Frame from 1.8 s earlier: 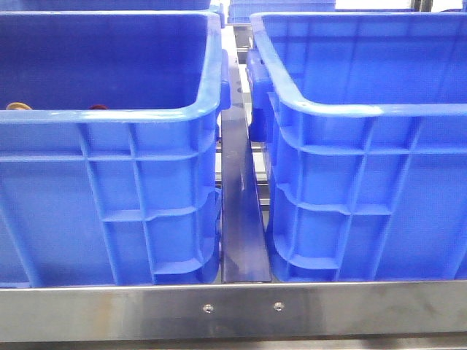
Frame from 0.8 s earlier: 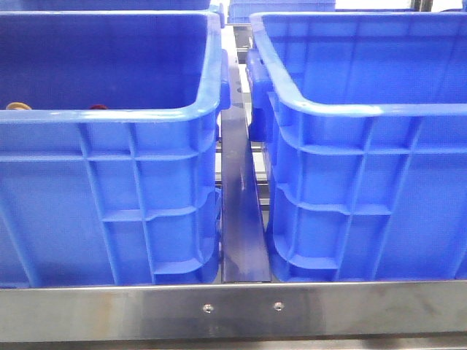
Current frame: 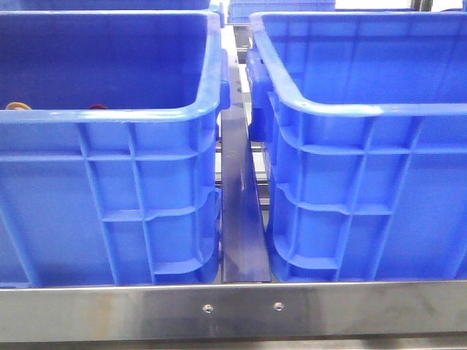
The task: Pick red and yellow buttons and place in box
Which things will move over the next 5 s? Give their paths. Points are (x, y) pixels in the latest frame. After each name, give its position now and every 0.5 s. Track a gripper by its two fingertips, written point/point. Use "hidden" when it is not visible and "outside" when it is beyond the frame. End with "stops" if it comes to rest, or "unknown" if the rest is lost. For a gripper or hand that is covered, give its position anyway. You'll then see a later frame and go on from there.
red mushroom push button: (97, 114) (97, 114) (97, 114) (97, 114) (97, 114) (102, 91) (111, 51) (118, 19) hidden hidden hidden
robot's left gripper: outside outside outside (56, 70)/(103, 69) (81, 119)/(123, 120) (85, 133)/(117, 134) (83, 123)/(102, 125) (103, 20)/(125, 20) outside outside outside

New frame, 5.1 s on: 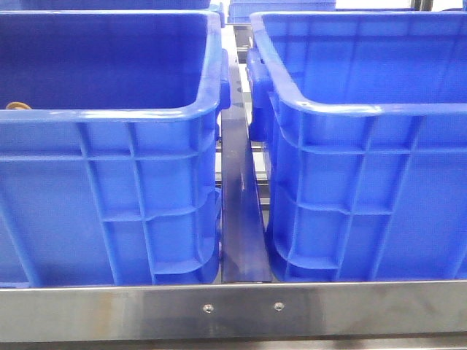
robot's right gripper: outside outside outside outside outside outside outside outside outside (395, 57)/(423, 59) (375, 83)/(400, 83)

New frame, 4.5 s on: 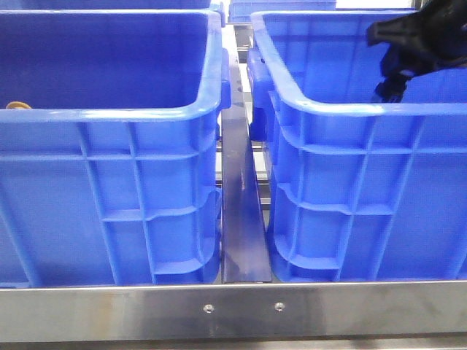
red mushroom push button: (393, 85) (386, 89) (380, 93) (377, 96) stops
robot's left gripper: outside outside outside outside outside outside outside outside outside outside/(6, 116) outside/(27, 137)
robot's right gripper: (395, 57)/(423, 59) (375, 83)/(400, 83) (367, 85)/(399, 85) (378, 38)/(424, 39) outside outside outside outside outside outside outside

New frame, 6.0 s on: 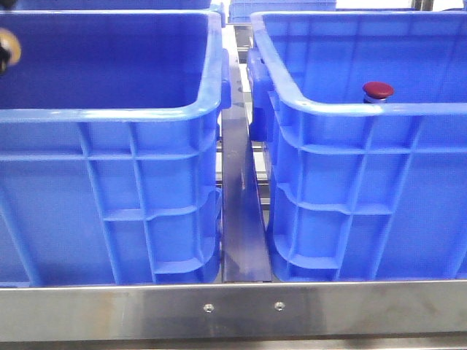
yellow mushroom push button: (4, 52) (62, 0) hidden hidden hidden hidden hidden hidden hidden hidden hidden
robot's left gripper: outside/(1, 62) outside outside outside outside outside outside outside outside outside outside

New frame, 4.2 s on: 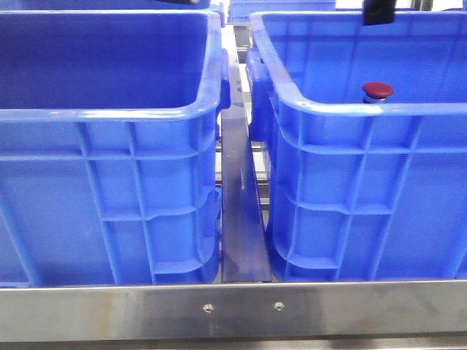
yellow mushroom push button: hidden hidden hidden hidden (458, 64) hidden hidden hidden hidden (449, 93) (449, 93)
robot's right gripper: outside outside outside outside outside outside (455, 78)/outside (450, 90)/outside (439, 92)/outside outside outside

